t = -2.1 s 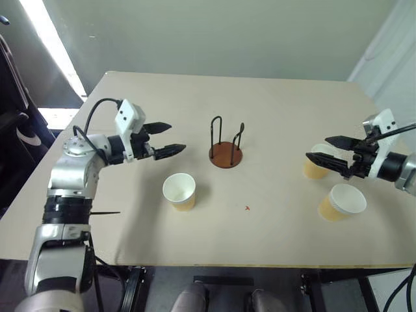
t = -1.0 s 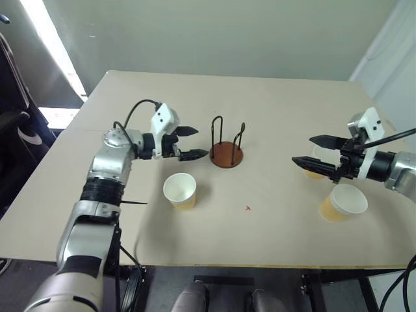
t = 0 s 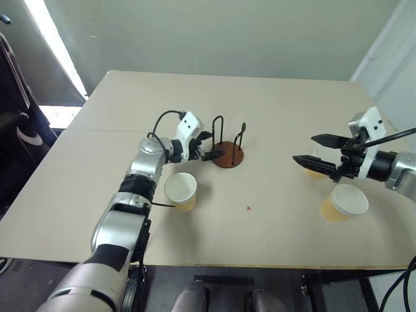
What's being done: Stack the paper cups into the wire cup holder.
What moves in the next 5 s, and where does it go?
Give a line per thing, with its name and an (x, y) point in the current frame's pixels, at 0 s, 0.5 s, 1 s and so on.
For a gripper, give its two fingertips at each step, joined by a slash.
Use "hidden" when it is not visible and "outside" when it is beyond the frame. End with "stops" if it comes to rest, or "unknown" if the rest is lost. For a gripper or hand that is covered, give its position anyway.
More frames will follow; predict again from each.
wire cup holder with wooden base: (227, 145) (233, 147) (246, 152) (256, 171) (258, 188) (256, 196) stops
left gripper: (214, 135)/(226, 152) (226, 142)/(229, 147) (238, 147)/(239, 149) (249, 164)/(250, 167) (253, 176)/(253, 185) (254, 180)/(251, 200) (246, 164)/(243, 193) (227, 142)/(228, 172) (207, 122)/(213, 152) stops
right gripper: (311, 138)/(292, 157) (315, 141)/(297, 160) (326, 151)/(308, 173) (337, 161)/(321, 186) (342, 163)/(326, 189) (344, 164)/(327, 190) (342, 163)/(325, 189) (340, 156)/(324, 182) (339, 144)/(324, 171) (322, 152)/(315, 177) (321, 158)/(314, 175)

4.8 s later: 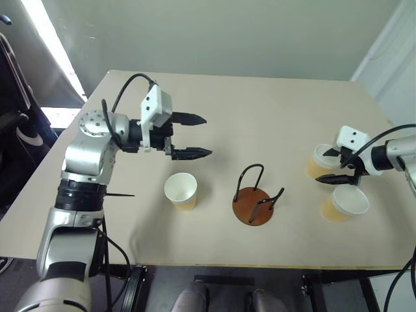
yellow paper cup: (323, 161) (321, 161) (318, 140) (288, 156) (265, 181) (259, 193) stops
left gripper: (207, 122)/(213, 152) (207, 127)/(211, 158) (207, 135)/(210, 165) (215, 137)/(216, 167) (216, 137)/(216, 168) (205, 141)/(205, 173) (185, 153)/(181, 186) (172, 167)/(163, 202) (177, 180)/(166, 213) (180, 187)/(168, 219) (176, 198)/(174, 209)
right gripper: (322, 155)/(315, 179) (318, 162)/(313, 168) (319, 140)/(313, 149) (289, 160)/(285, 169) (271, 170)/(272, 189) (262, 164)/(268, 199) (259, 156)/(262, 194) (255, 151)/(257, 192) stops

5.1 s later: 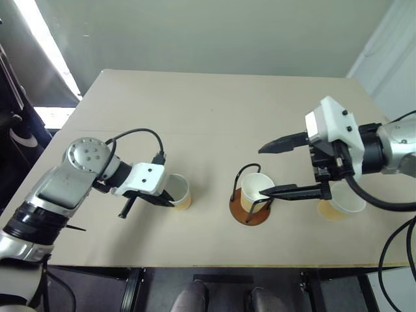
yellow paper cup: (176, 192) (179, 183) (211, 170) (242, 158) (255, 164) (259, 170) (261, 185) stops
left gripper: (174, 201)/(175, 206) (179, 188)/(180, 194) (206, 172)/(209, 181) (233, 157)/(237, 169) (250, 165)/(251, 175) (254, 173)/(254, 182) (257, 183)/(248, 194) (280, 136)/(261, 174) (247, 130)/(236, 166) (220, 125)/(215, 160) (210, 138)/(205, 173)
right gripper: (258, 152)/(259, 192) (272, 150)/(272, 189) (295, 156)/(292, 192) (317, 162)/(310, 195) (321, 163)/(313, 196) (319, 163)/(311, 196) (319, 162)/(311, 196) (328, 176)/(318, 207) (340, 184)/(333, 215) (349, 191)/(344, 220) (343, 205)/(338, 213)

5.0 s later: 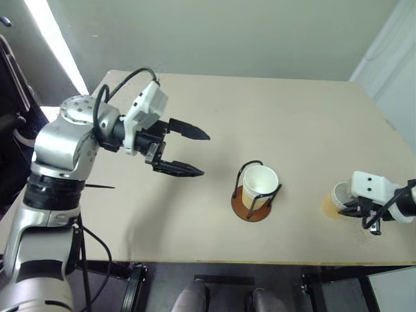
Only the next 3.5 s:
yellow paper cup: (343, 200) (340, 180) (299, 167) (275, 163) (267, 176) (261, 183) stops
left gripper: (210, 138)/(205, 173) (202, 138)/(196, 172) (202, 139)/(198, 173) (203, 141)/(198, 174) (203, 141)/(198, 174) (195, 138)/(195, 168) (163, 134)/(177, 151) (125, 133)/(153, 136)
right gripper: (343, 205)/(338, 213) (343, 185)/(337, 193) (303, 174)/(298, 183) (279, 171)/(275, 181) (269, 171)/(268, 188) (267, 138)/(264, 169) (320, 145)/(306, 154) (367, 153)/(344, 144)

